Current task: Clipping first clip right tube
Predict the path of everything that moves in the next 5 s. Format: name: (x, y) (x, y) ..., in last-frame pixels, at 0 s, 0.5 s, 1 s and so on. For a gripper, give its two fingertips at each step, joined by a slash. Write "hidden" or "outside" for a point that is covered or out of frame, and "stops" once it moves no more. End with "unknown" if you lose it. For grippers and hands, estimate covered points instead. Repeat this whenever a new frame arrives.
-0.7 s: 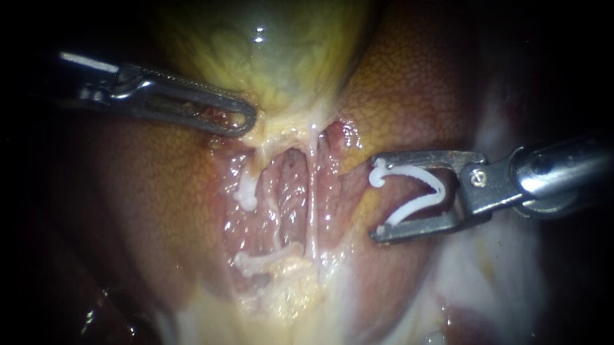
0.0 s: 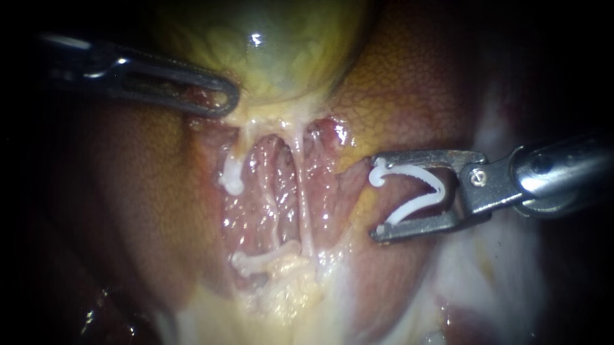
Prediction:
white surgical clip: (409, 195) (399, 192) (384, 190) (357, 194) (333, 198) (312, 205) (296, 216) (287, 231) (288, 249) (284, 260) (274, 262)
green gallbladder: (263, 44) (255, 35) (250, 28) (252, 31) stops
thin pink tissue tube: (303, 193) (288, 184) (276, 177) (278, 181) (279, 183) (274, 184) (273, 184) (276, 185) (275, 188) (272, 189) (270, 190)
left gripper: (238, 96)/(235, 103) (213, 79)/(211, 85) (196, 67)/(193, 73) (201, 71)/(199, 78) (202, 74)/(199, 81) stops
right gripper: (372, 160)/(371, 237) (362, 157)/(360, 234) (348, 157)/(345, 233) (325, 165)/(322, 234) (302, 174)/(300, 235) (280, 182)/(279, 241) (264, 195)/(269, 254) (253, 212)/(267, 271) (250, 233)/(268, 294) (243, 246)/(263, 307) (232, 253)/(249, 302)

